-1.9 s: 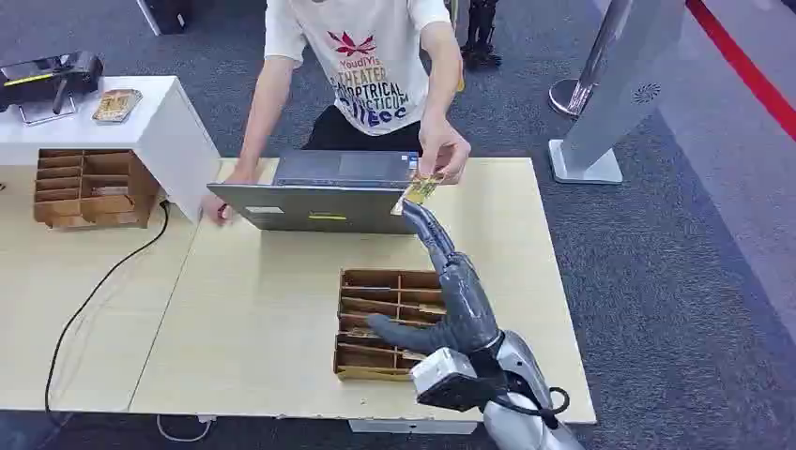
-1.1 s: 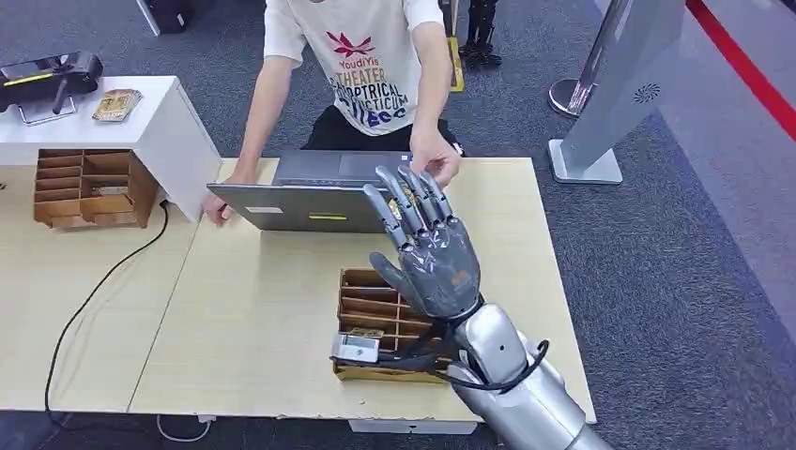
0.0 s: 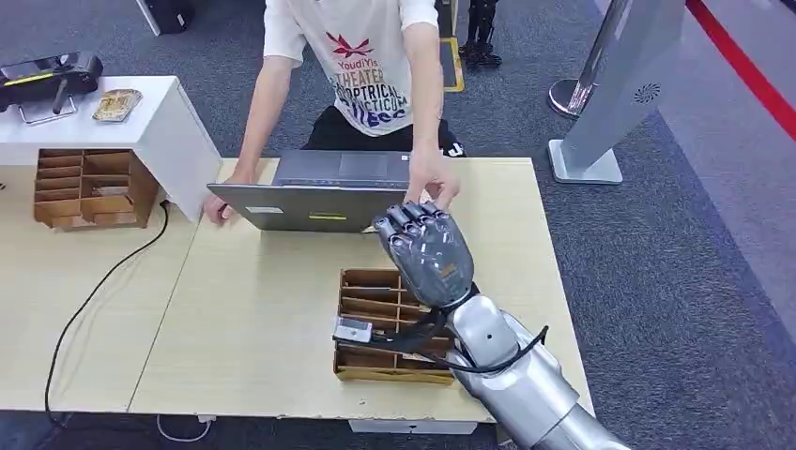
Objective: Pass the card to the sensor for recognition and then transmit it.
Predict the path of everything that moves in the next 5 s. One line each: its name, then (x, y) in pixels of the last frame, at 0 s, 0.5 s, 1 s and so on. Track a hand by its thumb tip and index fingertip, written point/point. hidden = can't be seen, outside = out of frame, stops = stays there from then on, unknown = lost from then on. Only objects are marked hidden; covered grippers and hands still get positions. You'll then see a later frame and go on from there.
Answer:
yellow patterned card: (392, 221) (402, 226) (412, 231) (444, 242) (481, 270) (496, 300) (500, 308) (508, 311) (511, 317) (509, 324) (510, 328)
white card reader: hidden hidden (496, 369) (497, 370) (500, 372) (510, 360) stops
robot hand: (388, 234)/(377, 224) (400, 229)/(392, 218) (412, 225)/(407, 211) (453, 230)/(450, 215) (494, 259)/(488, 246) (506, 286)/(504, 275) (508, 294)/(505, 283) (513, 300)/(512, 287) (515, 310)/(511, 296) (511, 318)/(506, 305) (511, 322)/(506, 309)
human hand on the right: (409, 206)/(435, 211) (437, 214)/(462, 223) (465, 222)/(490, 235) (471, 267)/(488, 280) (481, 338)/(496, 341) (481, 302)/(497, 317) (462, 259)/(483, 271) (466, 237)/(494, 245) (475, 236)/(504, 241) stops

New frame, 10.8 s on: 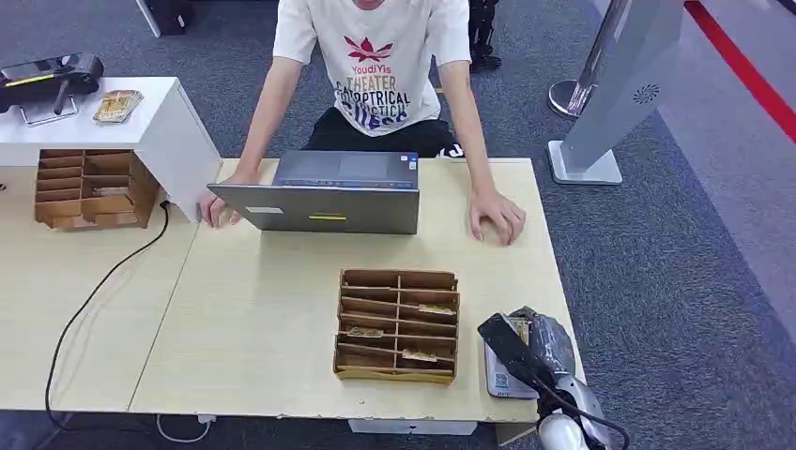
yellow patterned card: (514, 336) (514, 336) (514, 336) (514, 336) (514, 336) (514, 336) (514, 336) (514, 336) (515, 333) (527, 316) (544, 296)
robot hand: (515, 328)/(510, 316) (515, 328)/(510, 316) (515, 328)/(510, 316) (515, 328)/(510, 316) (515, 328)/(510, 316) (515, 328)/(510, 316) (515, 328)/(510, 316) (515, 328)/(510, 316) (516, 325)/(511, 313) (530, 309)/(528, 296) (551, 288)/(551, 275)
human hand on the right: (478, 237)/(506, 244) (478, 237)/(506, 244) (478, 237)/(506, 244) (478, 237)/(506, 244) (478, 237)/(506, 244) (478, 237)/(506, 244) (478, 237)/(506, 244) (478, 237)/(506, 244) (478, 237)/(505, 244) (477, 237)/(504, 244) (473, 228)/(491, 236)

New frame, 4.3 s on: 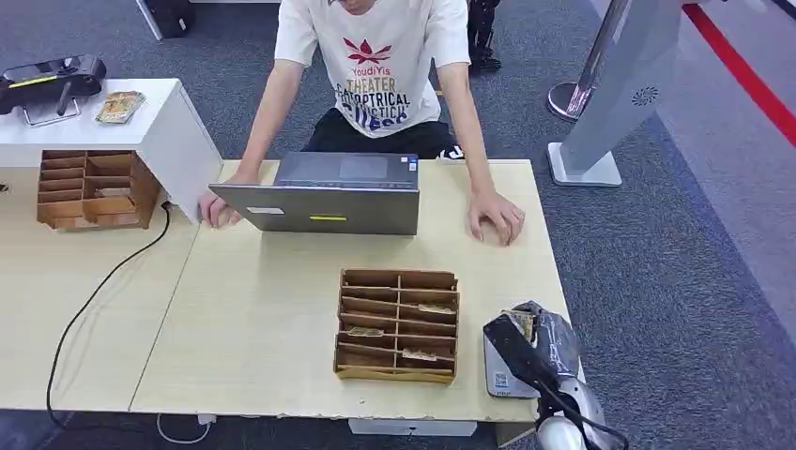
yellow patterned card: (517, 328) (542, 298) (547, 292) (502, 238) (457, 184) (438, 168) hidden hidden (471, 203) (474, 208) (481, 209)
robot hand: (519, 321)/(514, 308) (547, 291)/(549, 278) (556, 285)/(556, 271) (506, 232)/(505, 217) (456, 179)/(454, 164) (413, 160)/(424, 123) (384, 198)/(439, 119) (395, 231)/(466, 151) (399, 293)/(458, 208) (400, 308)/(408, 265) (408, 313)/(403, 303)
human hand on the right: (478, 237)/(505, 244) (476, 237)/(504, 244) (469, 214)/(471, 225) (454, 190)/(459, 199) (439, 166)/(447, 172) (427, 164)/(439, 173) (461, 191)/(473, 200) (461, 201)/(473, 209) (465, 200)/(474, 208) (469, 204)/(476, 209) (479, 209)/(486, 211)

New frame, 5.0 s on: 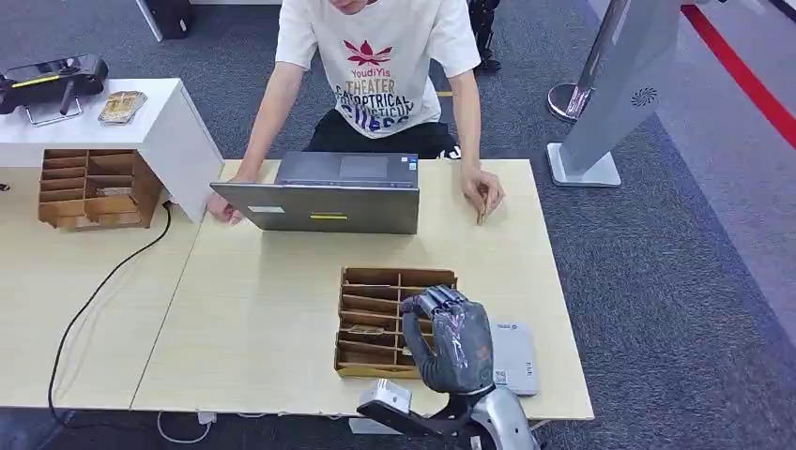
yellow patterned card: hidden hidden hidden (434, 308) (434, 308) (434, 308) (432, 308) (429, 307) (428, 302) (428, 289) (429, 278)
robot hand: (408, 313)/(403, 303) (410, 318)/(409, 301) (412, 323)/(410, 297) (418, 316)/(415, 296) (423, 311)/(421, 295) (428, 312)/(426, 300) (430, 312)/(427, 300) (430, 312)/(428, 300) (431, 307)/(431, 295) (432, 295)/(435, 284) (434, 284)/(439, 274)
human hand on the right: (479, 209)/(486, 211) (477, 207)/(485, 209) (474, 203)/(482, 209) (473, 197)/(480, 203) (465, 200)/(473, 206) (467, 202)/(474, 208) (467, 202)/(475, 207) (466, 201)/(474, 206) (467, 202)/(476, 206) (472, 206)/(482, 208) (476, 210)/(486, 211)

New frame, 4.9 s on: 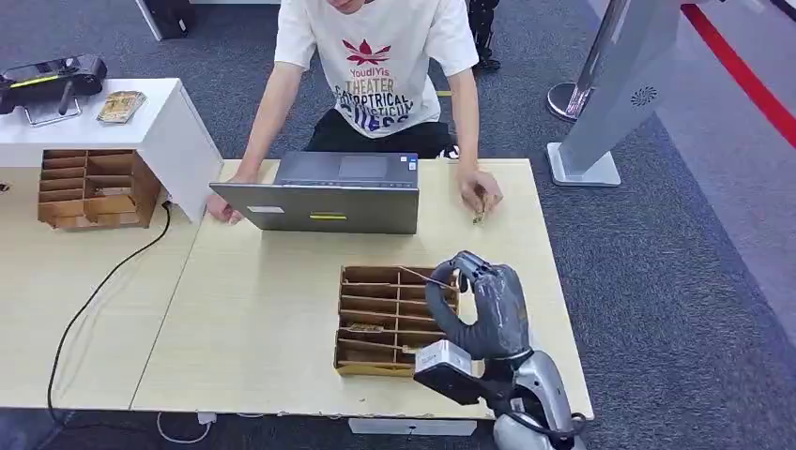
yellow patterned card: (428, 278) (435, 278) (430, 254) (432, 200) (434, 147) hidden hidden hidden (464, 220) stops
robot hand: (433, 285)/(438, 275) (437, 283)/(442, 272) (435, 261)/(439, 251) (431, 206)/(435, 195) (426, 151)/(430, 138) (429, 156)/(435, 103) (427, 165)/(445, 80) (447, 168)/(479, 93) (493, 225)/(481, 151) (521, 337)/(429, 256) (491, 394)/(382, 326)
human hand on the right: (476, 209)/(486, 210) (474, 216)/(486, 216) (466, 216)/(478, 219) (444, 181)/(454, 183) (422, 146)/(431, 148) (438, 146)/(447, 151) (456, 190)/(468, 196) (456, 214)/(470, 218) stops

